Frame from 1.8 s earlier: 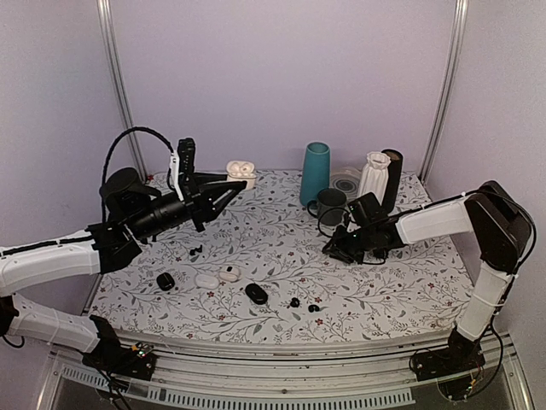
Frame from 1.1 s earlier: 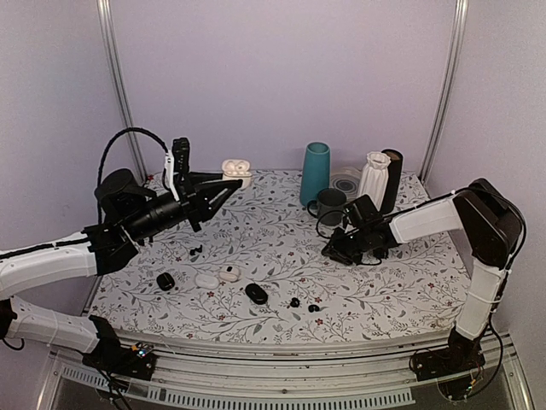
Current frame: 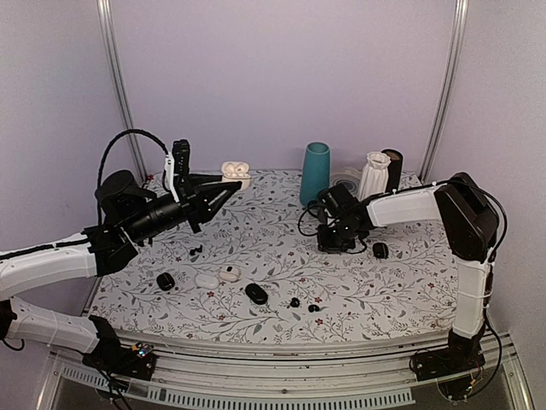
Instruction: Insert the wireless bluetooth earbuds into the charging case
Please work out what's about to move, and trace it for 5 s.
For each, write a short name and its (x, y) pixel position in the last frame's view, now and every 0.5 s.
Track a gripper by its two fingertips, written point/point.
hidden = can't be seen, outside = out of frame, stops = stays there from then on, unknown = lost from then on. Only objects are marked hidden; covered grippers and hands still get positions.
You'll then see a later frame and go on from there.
white open charging case: (236, 176) (237, 178) (237, 178) (237, 178) (237, 178) (237, 178) (241, 182) (247, 183) (253, 182) (257, 175) (257, 169)
white earbud: hidden hidden hidden hidden hidden hidden hidden hidden (299, 171) (279, 160) (267, 160)
robot's left gripper: (231, 179)/(235, 184) (233, 181)/(236, 186) (233, 181)/(236, 186) (233, 181)/(236, 186) (233, 181)/(236, 186) (232, 181)/(236, 186) (236, 185)/(239, 189) (242, 186)/(245, 191) (251, 189)/(253, 193) (253, 179)/(254, 183) (255, 174)/(255, 178)
robot's right gripper: (320, 247)/(328, 247) (322, 250)/(330, 248) (323, 250)/(328, 248) (318, 249)/(327, 247) (318, 249)/(326, 247) (317, 249)/(322, 247) (319, 244)/(323, 243) (311, 199)/(315, 199) (296, 156)/(300, 157) (275, 149)/(279, 149) (267, 153)/(271, 153)

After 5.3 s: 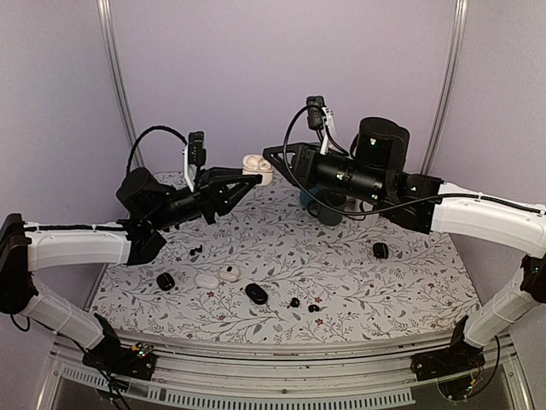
white open charging case: (258, 170) (256, 169) (254, 166) (249, 165) (248, 165) (247, 164) (247, 164) (246, 161) (245, 160) (249, 167) (251, 170)
white earbud: (265, 161) (264, 160) (261, 158) (256, 158) (254, 159) (252, 160) (251, 159) (252, 156) (251, 156) (255, 163) (257, 166)
robot's left gripper: (255, 174)/(256, 178) (253, 172)/(254, 176) (251, 170)/(253, 175) (246, 169)/(249, 174) (245, 168)/(248, 174) (245, 168)/(248, 174) (246, 169)/(249, 174) (243, 165)/(246, 171) (242, 165)/(245, 170) (246, 172)/(249, 178) (249, 176)/(250, 182)
robot's right gripper: (264, 154)/(268, 154) (263, 153)/(267, 153) (261, 152)/(265, 152) (254, 152)/(259, 151) (252, 153)/(258, 152) (249, 157)/(257, 156) (246, 160)/(257, 158) (237, 178)/(258, 170) (271, 166)/(284, 161) (268, 168)/(274, 166) (264, 167)/(269, 164)

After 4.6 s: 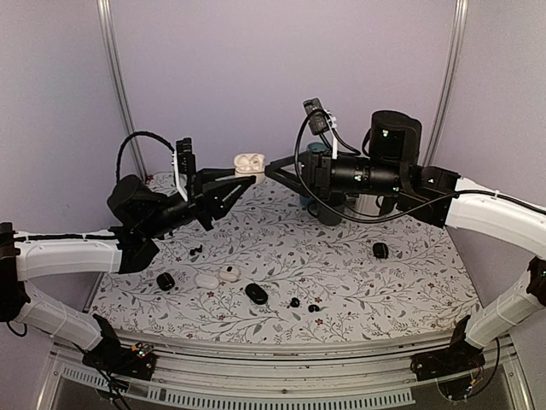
white open charging case: (250, 168) (252, 171) (252, 170) (253, 170) (254, 169) (258, 171) (261, 173) (261, 173) (260, 173) (260, 175) (262, 178)
white earbud: (256, 164) (258, 166) (258, 166) (258, 166) hidden hidden (267, 171) (267, 171) (266, 171) (266, 172) (268, 176)
robot's left gripper: (247, 173)/(249, 180) (249, 176)/(251, 182) (249, 175)/(251, 181) (249, 174)/(251, 180) (252, 174)/(253, 180) (256, 175)/(257, 181) (257, 177)/(258, 183) stops
robot's right gripper: (266, 170)/(272, 167) (263, 167)/(269, 164) (262, 166)/(269, 163) (260, 165)/(266, 163) (258, 166)/(265, 163) (256, 169)/(262, 164) (262, 162)/(271, 156) (272, 154)/(285, 147) (273, 166)/(286, 158) (279, 170)/(290, 165) (277, 172)/(287, 168)

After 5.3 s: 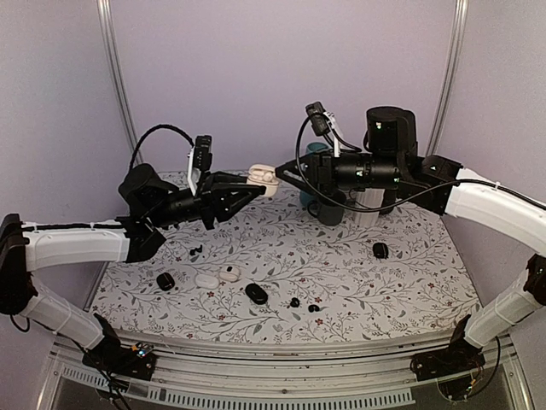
robot's right gripper: (277, 172)/(288, 167) (276, 175)/(287, 171) (280, 172)/(292, 169) (286, 156)/(295, 152) (271, 167)/(278, 161) (268, 174)/(276, 167) (267, 177)/(275, 169) (265, 179)/(272, 172) (265, 178)/(271, 173) (264, 172)/(267, 169) (263, 167)/(266, 165)

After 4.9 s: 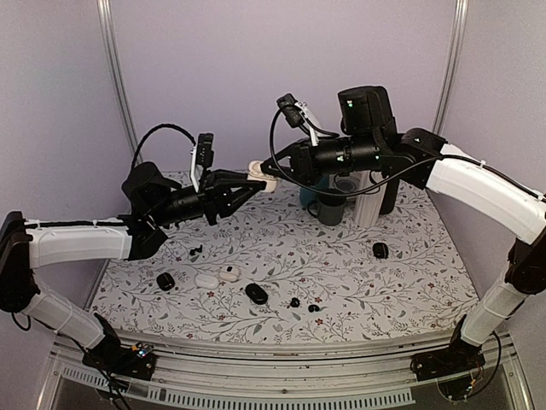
white open charging case: (263, 176) (258, 173) (255, 170) (254, 168) (254, 168) (253, 167) (253, 167) (252, 166) (253, 167) (253, 167) (244, 166)
white earbud: hidden (262, 169) (261, 167) (260, 166) (260, 165) (259, 165) hidden (257, 163) (258, 163) (258, 164) (250, 163)
robot's left gripper: (258, 179)/(259, 184) (253, 175)/(254, 180) (251, 174)/(253, 179) (250, 171)/(253, 177) (249, 170)/(252, 176) (249, 170)/(252, 176) (248, 170)/(252, 175) (248, 169)/(251, 175) (250, 171)/(253, 177) (249, 172)/(252, 178) (240, 170)/(244, 175)
robot's right gripper: (263, 168)/(266, 166) (262, 162)/(265, 160) (261, 160)/(265, 159) (260, 159)/(263, 158) (259, 158)/(262, 157) (258, 160)/(262, 158) (255, 167)/(262, 164) (256, 172)/(271, 165) (269, 167)/(283, 164) (292, 162)/(308, 160) (307, 169)/(326, 170)

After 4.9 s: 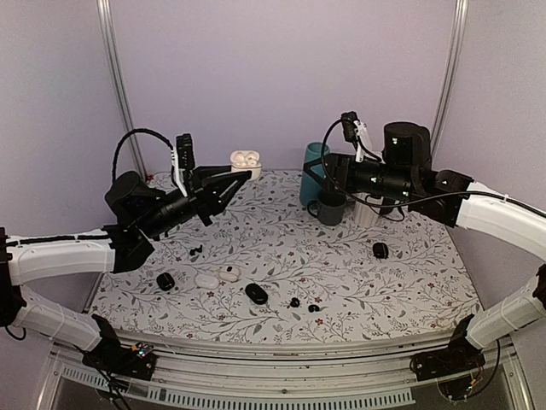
white open charging case: (246, 166) (236, 170) stops
white earbud: (252, 162) (242, 166) (235, 166) (235, 167) stops
robot's left gripper: (242, 169)/(245, 174) (230, 173)/(234, 177) stops
robot's right gripper: (305, 166)/(325, 167) (305, 202)/(323, 203) (315, 239)/(326, 239) (313, 241)/(325, 239) (311, 243)/(322, 240) (305, 249)/(316, 247) (307, 246)/(319, 244) (308, 244)/(319, 242) (307, 244)/(316, 242) stops

